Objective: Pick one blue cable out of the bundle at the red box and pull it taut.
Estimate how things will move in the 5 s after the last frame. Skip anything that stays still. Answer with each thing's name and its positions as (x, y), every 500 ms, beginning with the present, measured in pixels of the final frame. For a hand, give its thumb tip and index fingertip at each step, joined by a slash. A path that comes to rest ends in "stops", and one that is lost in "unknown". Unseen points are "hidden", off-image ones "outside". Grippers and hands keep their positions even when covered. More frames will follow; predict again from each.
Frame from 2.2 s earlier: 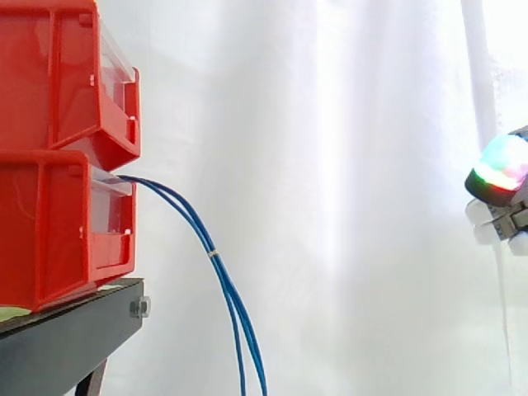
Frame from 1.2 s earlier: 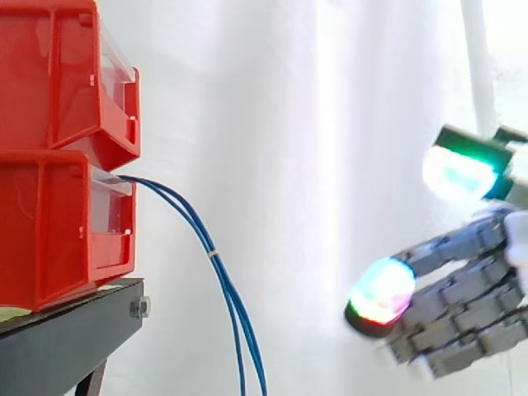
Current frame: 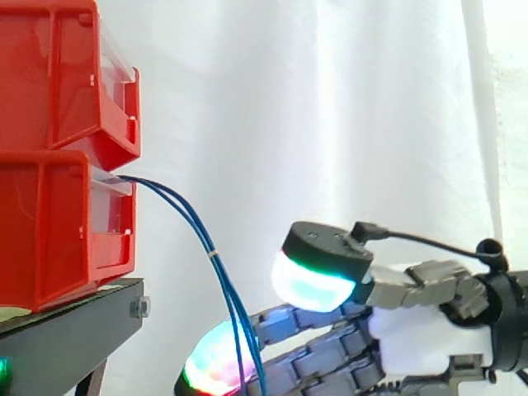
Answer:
blue cable with tape mark: (213, 253) (213, 253) (213, 253) (213, 253) (213, 253) (215, 253) (219, 250) (226, 246) (232, 243) (237, 245) (240, 245)
blue cable: (211, 257) (211, 257) (211, 257) (211, 257) (211, 257) (213, 256) (216, 253) (224, 249) (230, 246) (234, 247) (236, 245)
blue cable: (214, 253) (214, 253) (214, 253) (214, 253) (214, 253) (216, 253) (220, 250) (227, 246) (233, 243) (238, 244) (241, 244)
robot hand with glowing fingertips: (299, 286)/(214, 365) (265, 259)/(191, 336) (260, 247)/(194, 320) (253, 244)/(187, 304) (247, 243)/(181, 291) (244, 248)/(183, 288) (246, 241)/(187, 282) (247, 232)/(196, 277) (247, 227)/(204, 275) (247, 219)/(212, 280) (240, 211)/(216, 278)

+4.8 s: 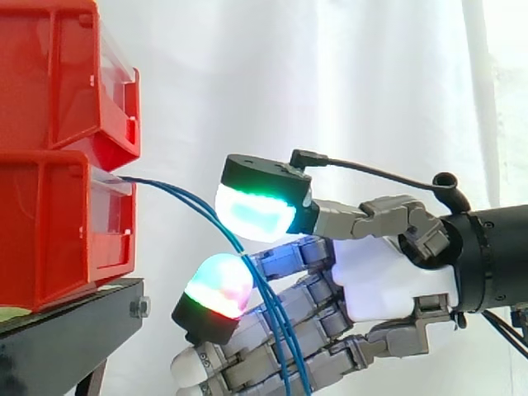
blue cable with tape mark: (239, 249) (242, 238) (252, 229) (258, 229) (256, 243) (265, 242) (286, 232) (303, 223) (311, 215) (315, 208) (319, 199)
blue cable: (235, 249) (238, 239) (249, 230) (254, 230) (250, 242) (260, 241) (281, 232) (298, 222) (307, 214) (311, 208) (314, 198)
blue cable: (240, 248) (243, 237) (253, 228) (259, 228) (256, 241) (266, 241) (286, 232) (303, 223) (311, 215) (315, 208) (317, 198)
robot hand with glowing fingertips: (243, 217)/(219, 288) (237, 203)/(212, 263) (243, 182)/(215, 241) (251, 192)/(224, 244) (267, 220)/(239, 277) (272, 223)/(248, 273) (285, 211)/(263, 254) (302, 202)/(280, 244) (311, 195)/(289, 235) (315, 186)/(291, 226) (319, 178)/(291, 214)

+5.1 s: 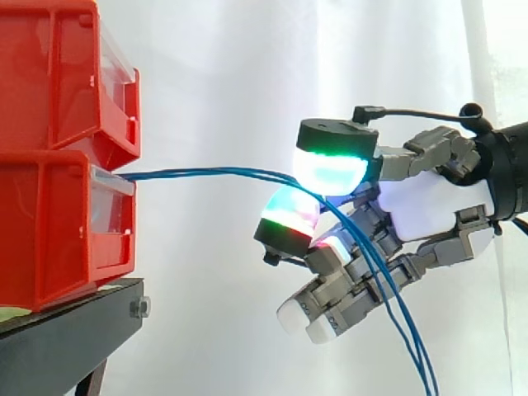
blue cable: (314, 197) (295, 218) (246, 244) (218, 251) stops
blue cable: (318, 197) (317, 195) (314, 194) (314, 195) (314, 195) (312, 196) (309, 199) (278, 217) (220, 239) (222, 242) (223, 244)
robot hand with glowing fingertips: (320, 177)/(291, 213) (333, 179)/(289, 209) (326, 169)/(287, 209) (313, 164)/(285, 210) (315, 171)/(285, 210) (322, 178)/(285, 210) (333, 181)/(285, 208) (336, 172)/(285, 208) (320, 164)/(286, 209) (314, 167)/(287, 209) (330, 167)/(308, 206)

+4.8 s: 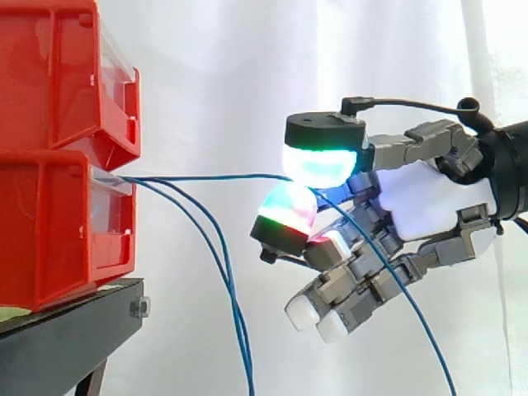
blue cable with tape mark: (321, 196) (324, 181) (328, 167) (330, 156) (330, 150) stops
robot hand with glowing fingertips: (310, 169)/(288, 209) (371, 162)/(347, 200) (432, 155)/(407, 190) (472, 151)/(442, 184) (480, 153)/(441, 183) stops

